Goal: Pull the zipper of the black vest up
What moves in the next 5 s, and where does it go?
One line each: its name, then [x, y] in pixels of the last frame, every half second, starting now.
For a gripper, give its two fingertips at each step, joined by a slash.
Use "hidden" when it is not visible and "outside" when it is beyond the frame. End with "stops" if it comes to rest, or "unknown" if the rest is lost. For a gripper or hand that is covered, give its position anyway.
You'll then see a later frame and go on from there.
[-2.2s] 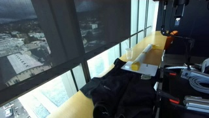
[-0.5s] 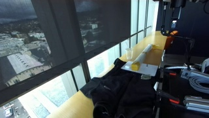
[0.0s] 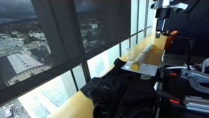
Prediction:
gripper: [158, 36]/[158, 38] [143, 47]/[141, 51] [136, 55]/[133, 59] [135, 62]/[132, 67] [136, 67]/[133, 72] [134, 70]/[130, 74] [132, 72]/[129, 76] [134, 73]/[130, 78] [136, 72]/[132, 78] stops

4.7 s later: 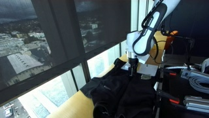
gripper: [136, 72]/[132, 78] [135, 74]/[132, 79] [134, 74]/[132, 77] [133, 74]/[132, 76] [133, 74]/[132, 76] [132, 75]/[132, 77] [129, 80]/[128, 82] [128, 80]/[127, 83] [128, 73]/[127, 78] [132, 70]/[130, 76] [135, 70]/[132, 77]

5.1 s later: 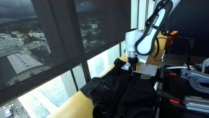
zipper pull: [133, 76] [133, 76] [132, 76] [131, 76] [131, 76] [130, 78] [128, 80] [124, 82] [120, 82] [114, 82] [109, 86]
gripper: [135, 71]/[132, 77] [135, 73]/[132, 79] [132, 75]/[131, 78] [131, 76]/[130, 77] [130, 77]/[130, 77] [128, 78]/[128, 79] [126, 81]/[126, 81] [122, 83]/[122, 84] [118, 83]/[118, 84] [113, 82]/[113, 83] [108, 86]/[108, 87]

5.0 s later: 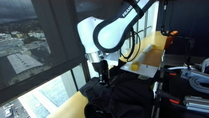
zipper pull: [109, 86] [104, 91] [99, 98] [94, 105] [93, 107] [95, 110] [96, 110] stops
gripper: [108, 86]/[108, 87] [104, 91]/[103, 92] [99, 98]/[98, 99] [92, 104]/[92, 105] [90, 105]/[90, 106] [85, 100]/[81, 109] [93, 79]/[86, 89] [110, 64]/[106, 72] [132, 57]/[129, 62] [138, 54]/[136, 59] [138, 54]/[136, 59]

